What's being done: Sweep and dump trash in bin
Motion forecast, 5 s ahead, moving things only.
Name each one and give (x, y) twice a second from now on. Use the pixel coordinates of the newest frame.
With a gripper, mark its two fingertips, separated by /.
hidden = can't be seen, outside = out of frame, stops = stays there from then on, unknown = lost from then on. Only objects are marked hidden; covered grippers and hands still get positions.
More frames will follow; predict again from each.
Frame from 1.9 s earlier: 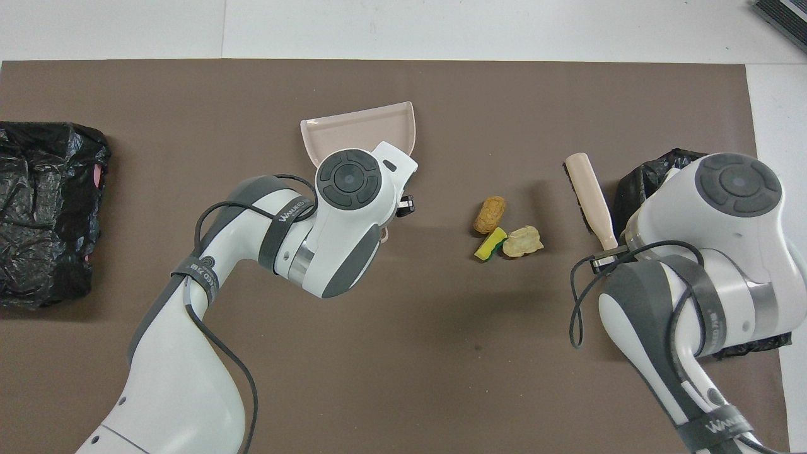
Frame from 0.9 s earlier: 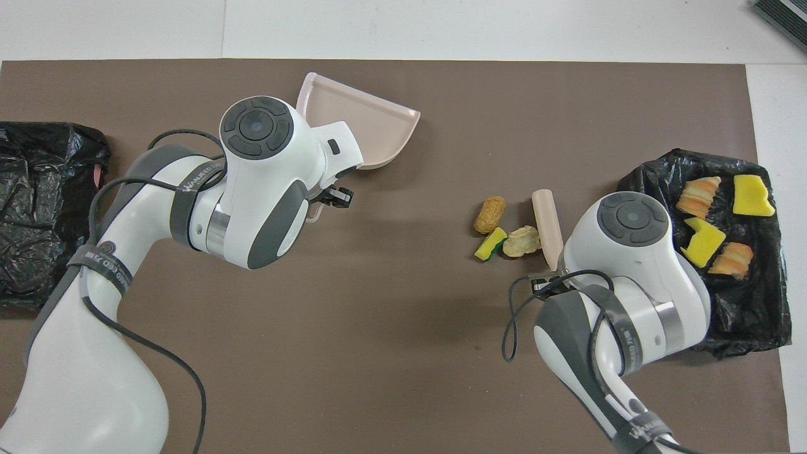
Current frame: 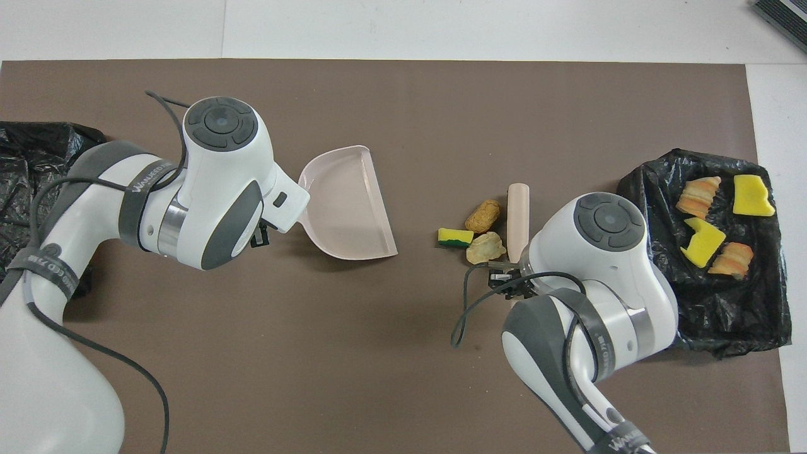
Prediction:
pale pink dustpan: (333, 203) (347, 222) (353, 232) (356, 240) (357, 242) (359, 242) (349, 249) (348, 273) (352, 282) (353, 282) (345, 274)
beige hand brush: (517, 264) (536, 260) (501, 281) (452, 283) (408, 268) (421, 264) (466, 287) (488, 332) (418, 350) (391, 348) (393, 340)
brown nugget: (483, 216) (483, 216) (461, 227) (423, 235) (394, 235) (399, 236) (388, 244) (385, 268) (353, 269) (343, 266) (334, 258)
pale nugget: (485, 248) (485, 248) (468, 255) (446, 288) hidden hidden (443, 286) (443, 286) (391, 280) (373, 274) (365, 264)
yellow-green sponge piece: (455, 236) (455, 236) (435, 249) (414, 276) hidden (400, 279) (383, 288) (378, 312) (377, 321) (371, 318) (366, 309)
robot's left gripper: (260, 228)/(256, 212) (272, 242)/(270, 226) (279, 249)/(277, 233) (286, 259)/(285, 243) (290, 258)/(289, 242) (293, 259)/(292, 243) (269, 263)/(270, 247) (276, 283)/(277, 267) (279, 292)/(280, 276) (274, 287)/(274, 271) (236, 263)/(235, 247)
robot's right gripper: (523, 295)/(509, 294) (550, 290)/(537, 292) (514, 310)/(501, 312) (450, 329)/(437, 329) (403, 308)/(390, 304) (447, 308)/(433, 305) (502, 367)/(488, 364) (484, 380)/(471, 377) (412, 390)/(398, 386) (387, 382)/(373, 379) (429, 387)/(414, 386)

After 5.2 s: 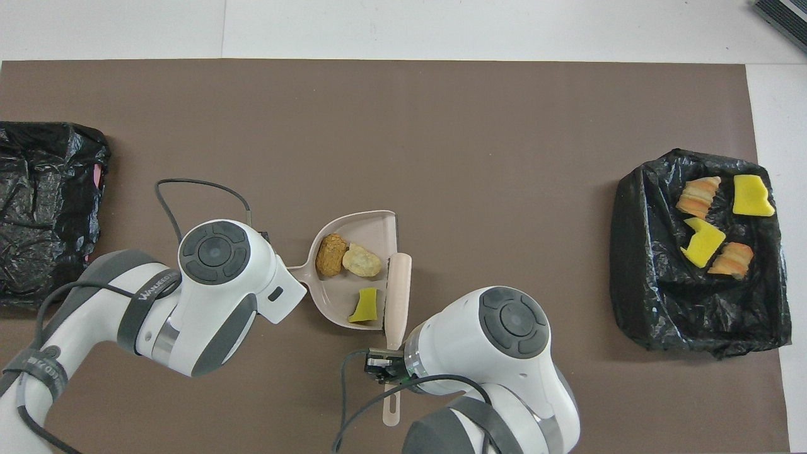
pale pink dustpan: (340, 270) (228, 205) (153, 197) (43, 205) (24, 199) (5, 191) hidden hidden hidden (4, 180) (31, 174)
beige hand brush: (396, 337) (430, 387) (430, 378) (431, 365) (431, 362) stops
brown nugget: (330, 255) (218, 194) (147, 183) (36, 185) hidden hidden (8, 180) (8, 180) hidden hidden hidden
pale nugget: (362, 260) (253, 196) (184, 188) (75, 194) (49, 193) (22, 191) (37, 163) (42, 156) (42, 156) (42, 156) hidden
yellow-green sponge piece: (364, 305) (262, 245) (189, 238) (72, 246) hidden hidden hidden hidden hidden (35, 214) hidden
robot's left gripper: (213, 252)/(211, 235) (133, 229)/(131, 211) (23, 211)/(24, 193) outside outside outside outside outside outside outside outside
robot's right gripper: (430, 402)/(415, 402) (440, 431)/(426, 431) (437, 415)/(424, 415) (438, 402)/(425, 402) (435, 397)/(421, 397) (448, 385)/(403, 385) (499, 305)/(448, 302) (568, 260)/(512, 257) (636, 239)/(572, 234) (733, 234)/(659, 231) outside/(751, 236)

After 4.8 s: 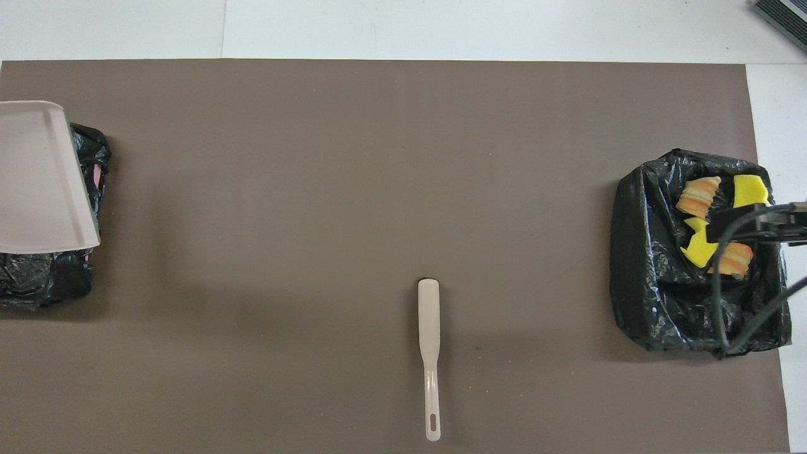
pale pink dustpan: (10, 179) (70, 164) (133, 147) (261, 144) (398, 173) (409, 175) (414, 182) stops
robot's left gripper: outside (19, 210)/(6, 192) (144, 205)/(129, 194) (294, 220)/(277, 214) (397, 239)/(380, 237) (413, 243)/(396, 242) (416, 245)/(399, 244) (414, 248)/(398, 247) (420, 238)/(387, 237) (374, 201)/(325, 207) (286, 164)/(235, 172)
robot's right gripper: outside/(753, 235) outside/(744, 238) outside/(741, 242) outside/(740, 247) outside/(740, 247) outside/(741, 242) outside/(740, 240) outside/(739, 235) outside/(735, 233) outside/(735, 232) outside/(735, 241)

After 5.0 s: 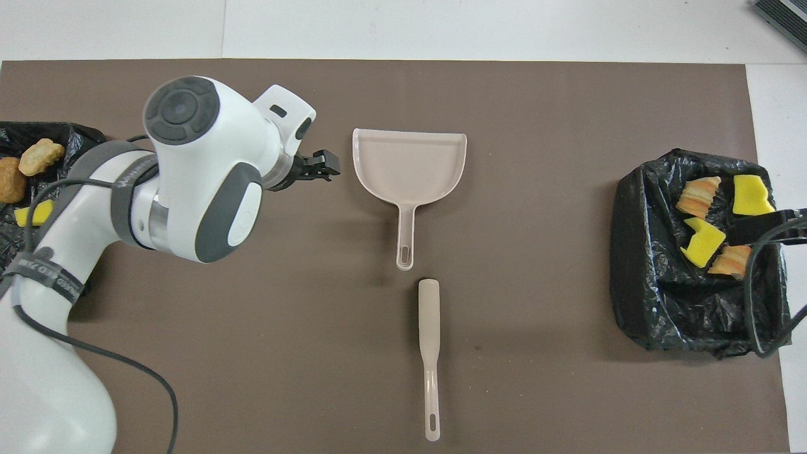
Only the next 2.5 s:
robot's left gripper: (292, 165)/(242, 174) (183, 167)/(128, 167) (113, 181)/(53, 177) (93, 207)/(29, 202) (78, 214)/(9, 208) (65, 214)/outside

